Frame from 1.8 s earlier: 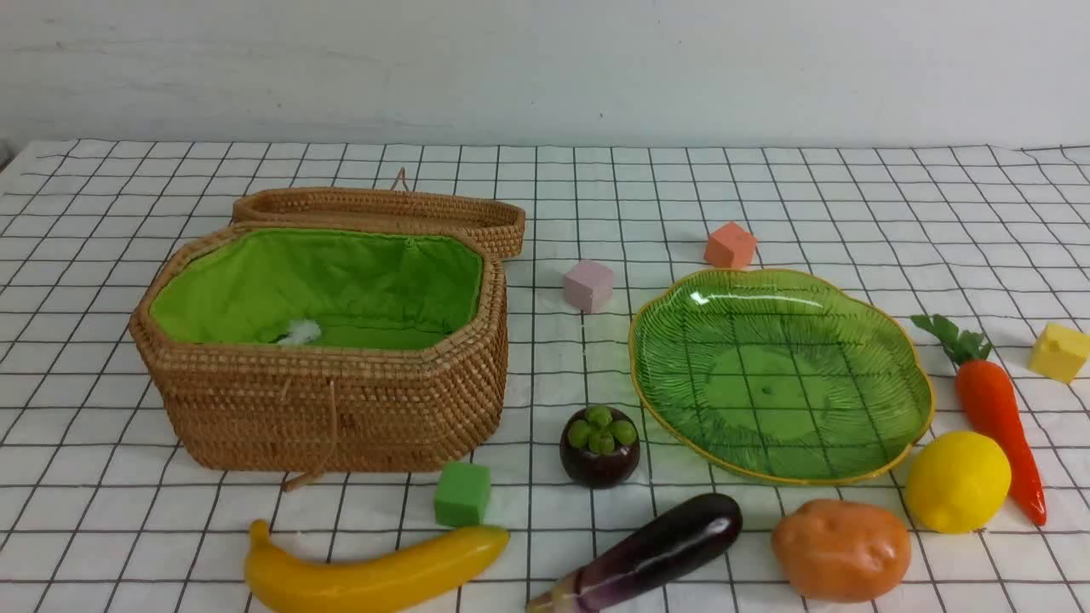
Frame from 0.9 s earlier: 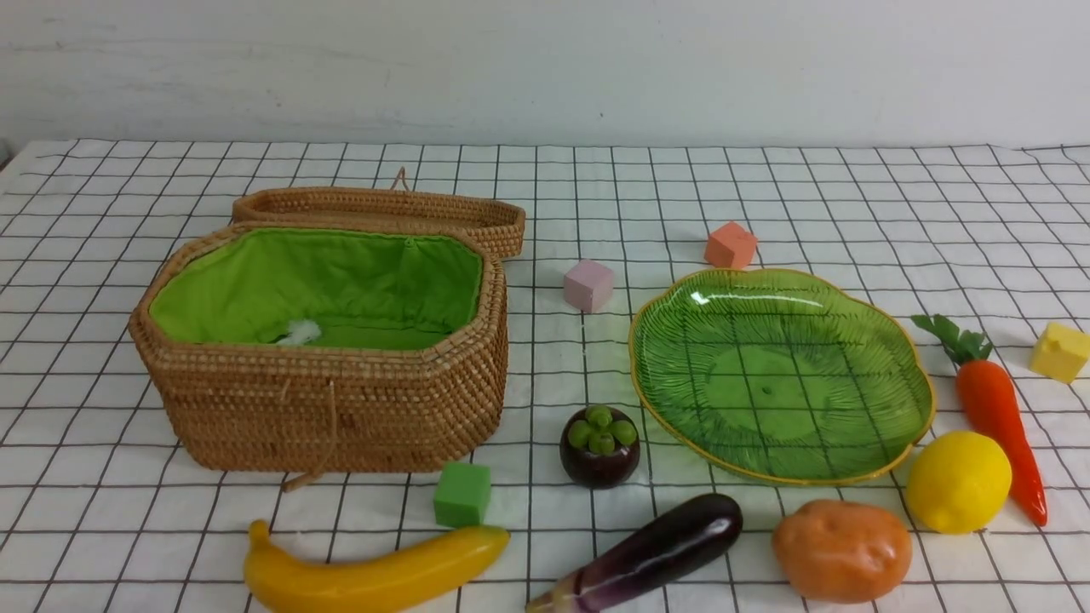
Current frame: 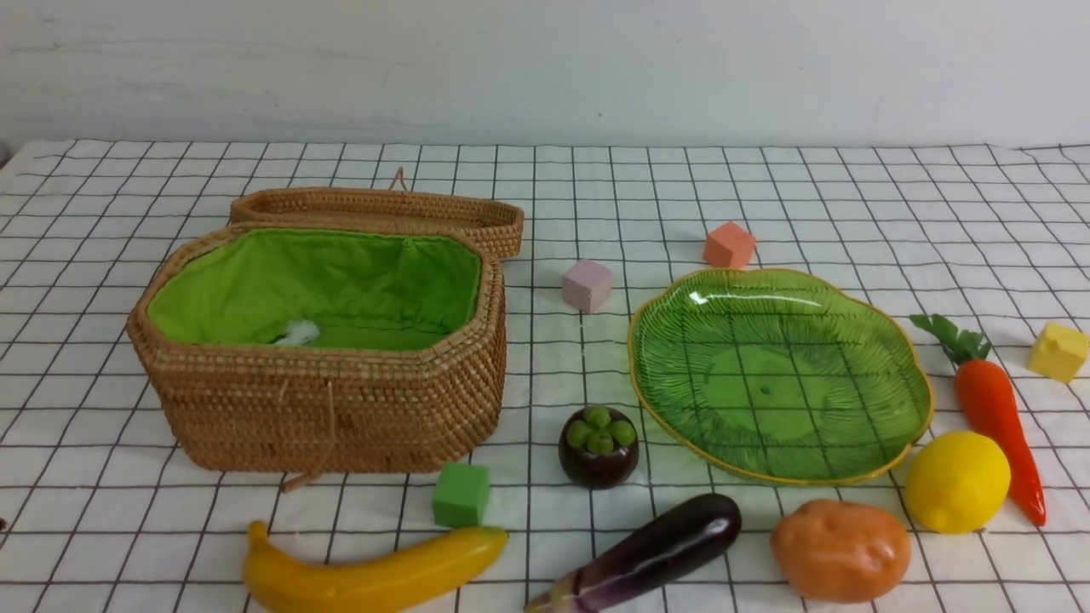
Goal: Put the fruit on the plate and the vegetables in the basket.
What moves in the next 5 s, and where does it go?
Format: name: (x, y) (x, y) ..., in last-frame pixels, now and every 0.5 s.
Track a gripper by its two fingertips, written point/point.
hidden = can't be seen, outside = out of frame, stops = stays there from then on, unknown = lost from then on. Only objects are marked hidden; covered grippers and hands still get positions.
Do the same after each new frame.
yellow banana: (375, 576) (375, 576) (375, 576) (375, 576) (470, 517) (565, 457) (661, 398) (766, 353) (769, 388) (770, 397) (771, 397)
robot's left gripper: outside outside outside (363, 589)/(363, 590) (379, 528)/(398, 610) (361, 595)/outside (655, 399)/(681, 447) (790, 348)/(817, 380) (766, 329)/(829, 389) (663, 339)/(663, 339) (618, 540)/(662, 591)

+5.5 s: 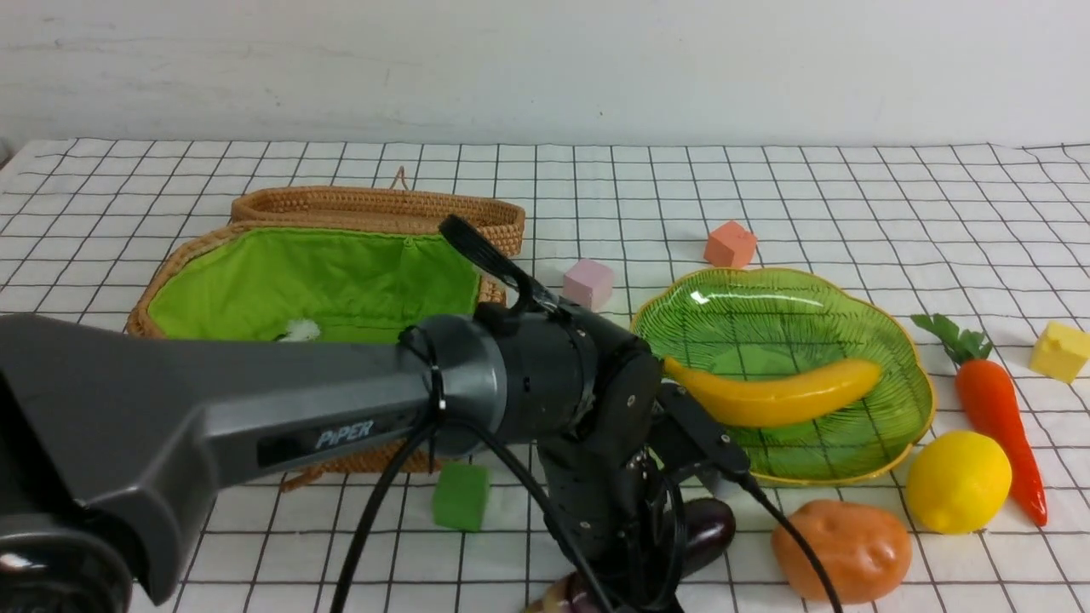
purple eggplant: (639, 560) (519, 317) (303, 240) (346, 342) hidden hidden hidden (351, 356) hidden (351, 356) (351, 356)
dark purple mangosteen: hidden (599, 446) (599, 446) (599, 446) (599, 446) (599, 446) (599, 446) (688, 336) (759, 322) (713, 324) (734, 348)
robot's left gripper: (608, 573)/(633, 611) (474, 327)/(486, 383) (266, 235)/(272, 280) (303, 233)/(346, 298) (636, 444)/(639, 450) (596, 377)/(629, 462) (589, 421)/(614, 484) (610, 348)/(652, 409) (754, 301)/(810, 341) (752, 266)/(818, 317) (646, 143)/(646, 143)
robot's right gripper: outside outside outside outside outside outside outside outside outside outside (1073, 561)/outside

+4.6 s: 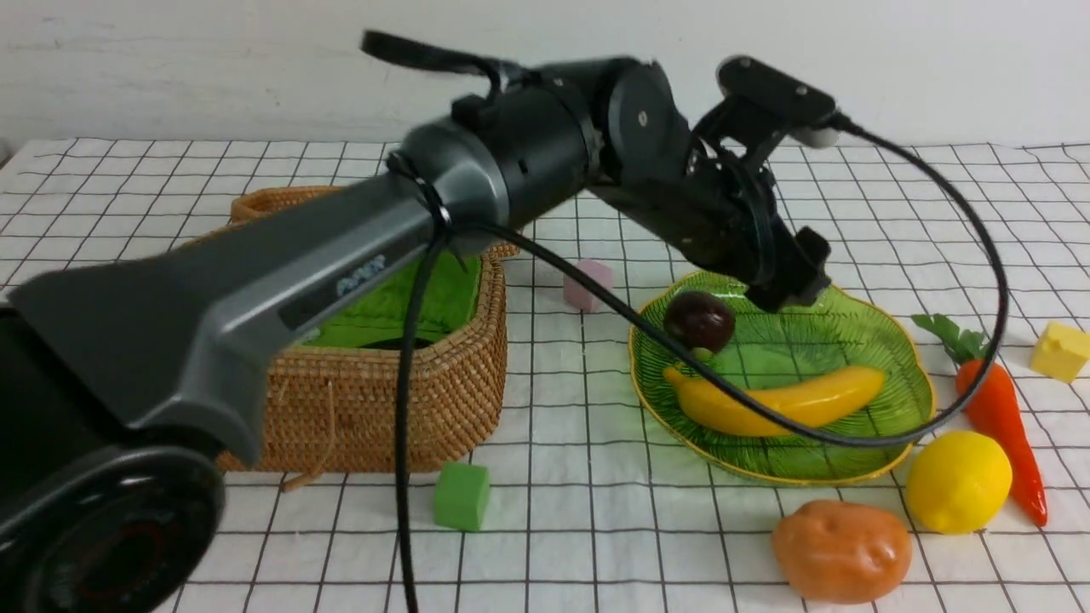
dark purple mangosteen: (698, 324) (743, 354) (735, 349) (727, 344) stops
orange-brown potato: (841, 550) (841, 550) (841, 550) (841, 550) (831, 563) (824, 572) (566, 327) (412, 222) (416, 325) (408, 351) (405, 352)
robot's left gripper: (756, 245)/(821, 291) (596, 125)/(596, 125) outside outside outside outside (104, 545)/(104, 545) (39, 444)/(39, 444) (39, 446)/(39, 446) (154, 564)/(154, 564) outside
robot's right gripper: outside (997, 543)/(1030, 513) (916, 516)/(939, 484) (863, 587)/(870, 493) outside/(829, 528) outside/(807, 559) (717, 528)/(755, 456) (292, 255)/(347, 181) (299, 255)/(357, 177) (716, 122)/(732, 108) (1016, 458)/(1069, 475)

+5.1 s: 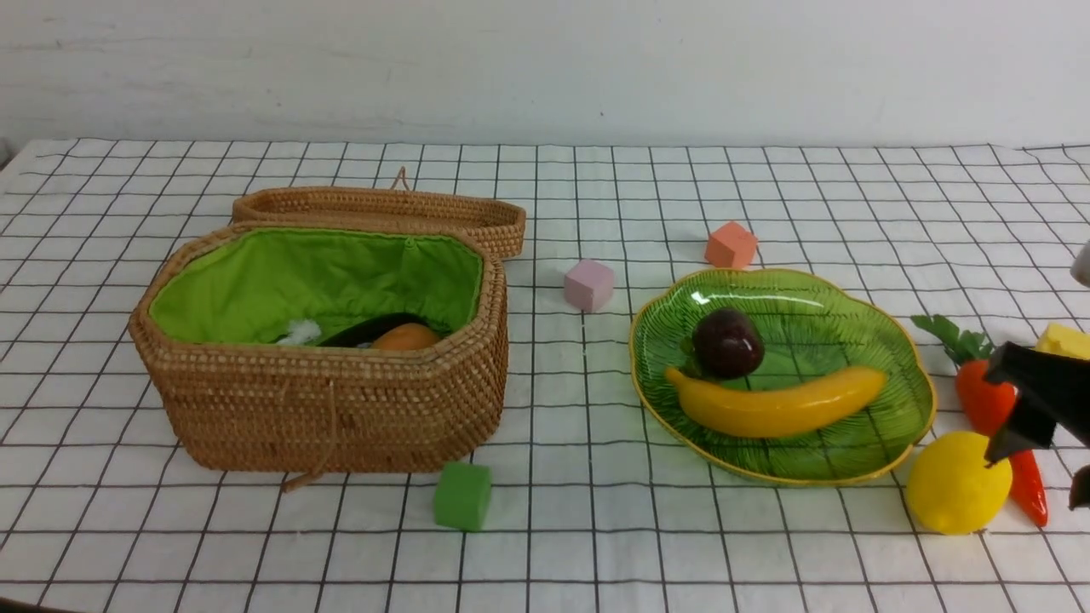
yellow lemon: (959, 482) (965, 478) (966, 484) (971, 492) (926, 434) (850, 331) (802, 335) (801, 340) (792, 326) stops
orange carrot with green leaves: (995, 417) (995, 417) (995, 417) (995, 417) (995, 417) (995, 417) (995, 417) (995, 417) (999, 418) (911, 360) (671, 212)
robot's left gripper: outside outside outside outside outside outside outside outside (215, 555)/(217, 561) (208, 545)/(210, 551) (129, 495)/(133, 498)
robot's right gripper: (987, 450)/(1063, 486) (929, 452)/(1009, 500) (928, 469)/(1010, 512) (930, 489)/(1018, 525) (930, 493)/(1017, 520) (851, 304)/(925, 326) (768, 282)/(844, 285) (993, 327)/(1053, 331) (983, 420)/(1055, 433) (986, 449)/(1024, 454) (855, 295)/(889, 296)

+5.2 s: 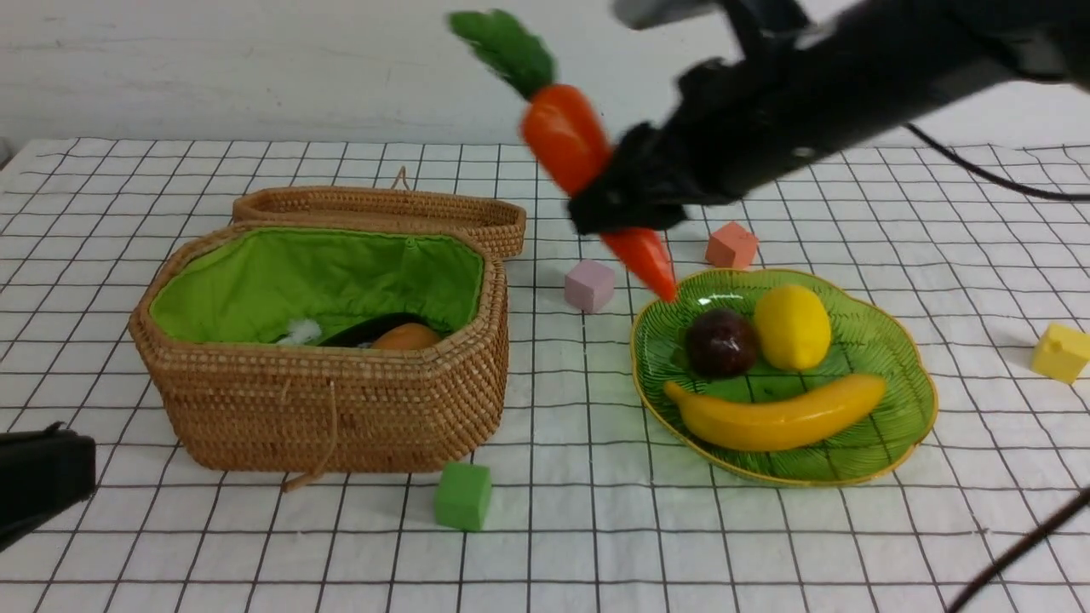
orange carrot with green leaves: (576, 153) (397, 211) (341, 310) stops
robot's left gripper: (83, 467)/(87, 469) (47, 437)/(54, 439) outside (62, 596)/(62, 596) outside outside outside outside outside outside outside
robot's right gripper: (605, 221)/(634, 206) (308, 267)/(352, 212) (556, 167)/(589, 144) (936, 516)/(938, 515) outside outside outside outside stops

